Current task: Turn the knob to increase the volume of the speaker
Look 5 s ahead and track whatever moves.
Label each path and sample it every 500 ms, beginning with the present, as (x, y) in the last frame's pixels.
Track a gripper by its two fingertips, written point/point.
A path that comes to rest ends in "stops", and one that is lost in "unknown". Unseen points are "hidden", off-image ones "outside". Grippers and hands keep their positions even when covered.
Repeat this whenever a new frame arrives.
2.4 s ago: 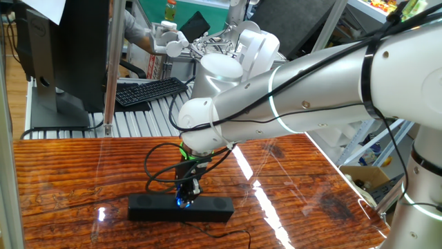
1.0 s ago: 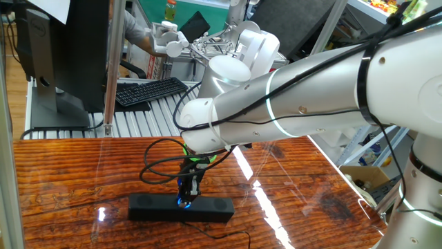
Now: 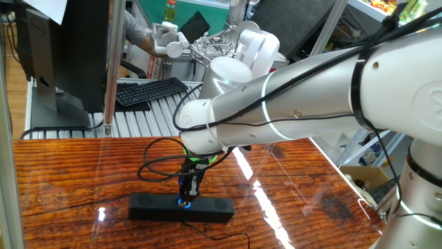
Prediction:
blue-lit volume knob: (184, 202) (184, 202) (184, 202) (184, 202) (184, 202) (184, 202) (184, 202) (185, 202) (185, 197) (185, 193) (184, 199)
gripper: (181, 198)/(182, 204) (181, 198)/(182, 204) (181, 198)/(182, 204) (181, 198)/(181, 204) (181, 197)/(181, 203) (182, 197)/(181, 203) (182, 197)/(182, 203) (182, 197)/(182, 203) (183, 197)/(182, 204) (182, 194)/(180, 211) (181, 191)/(180, 213)

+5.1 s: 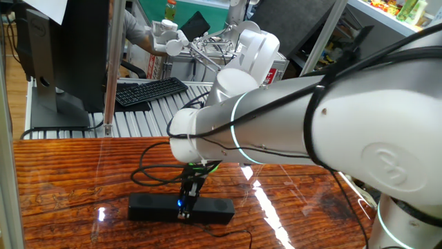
gripper: (182, 190)/(181, 214) (180, 187)/(182, 214) (179, 191)/(184, 212) (178, 188)/(189, 211) (176, 188)/(195, 211) (175, 195)/(197, 210) (176, 200)/(201, 209) (178, 204)/(204, 208) (182, 208)/(208, 208) (191, 210)/(210, 208) (199, 207)/(217, 204)

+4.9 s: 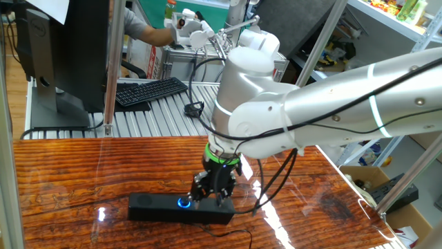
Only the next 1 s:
gripper: (199, 207)/(217, 204) (204, 205)/(220, 201) (209, 202)/(218, 199)

